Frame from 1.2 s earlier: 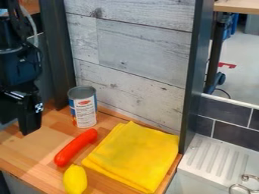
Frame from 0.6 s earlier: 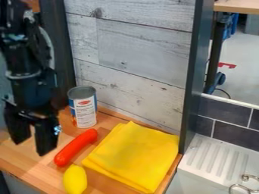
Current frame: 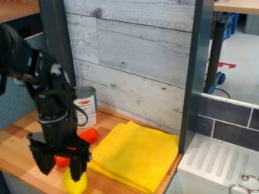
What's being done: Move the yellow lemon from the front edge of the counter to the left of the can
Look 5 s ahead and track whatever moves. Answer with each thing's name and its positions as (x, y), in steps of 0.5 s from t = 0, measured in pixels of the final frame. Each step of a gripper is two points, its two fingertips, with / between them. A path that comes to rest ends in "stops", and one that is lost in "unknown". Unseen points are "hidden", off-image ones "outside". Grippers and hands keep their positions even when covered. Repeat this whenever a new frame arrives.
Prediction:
yellow lemon: (75, 180) (75, 180) (76, 181) (74, 164) (60, 131) (41, 120) (35, 122) (31, 124) (29, 128) stops
black robot gripper: (46, 174)/(76, 181) (56, 182)/(85, 188) (64, 190)/(88, 192) (62, 170)/(86, 174) (48, 135)/(71, 143) (30, 123)/(52, 132) (26, 124)/(45, 132) (23, 126)/(40, 133) (20, 131)/(38, 138) (19, 132)/(36, 137) (15, 127)/(34, 133)

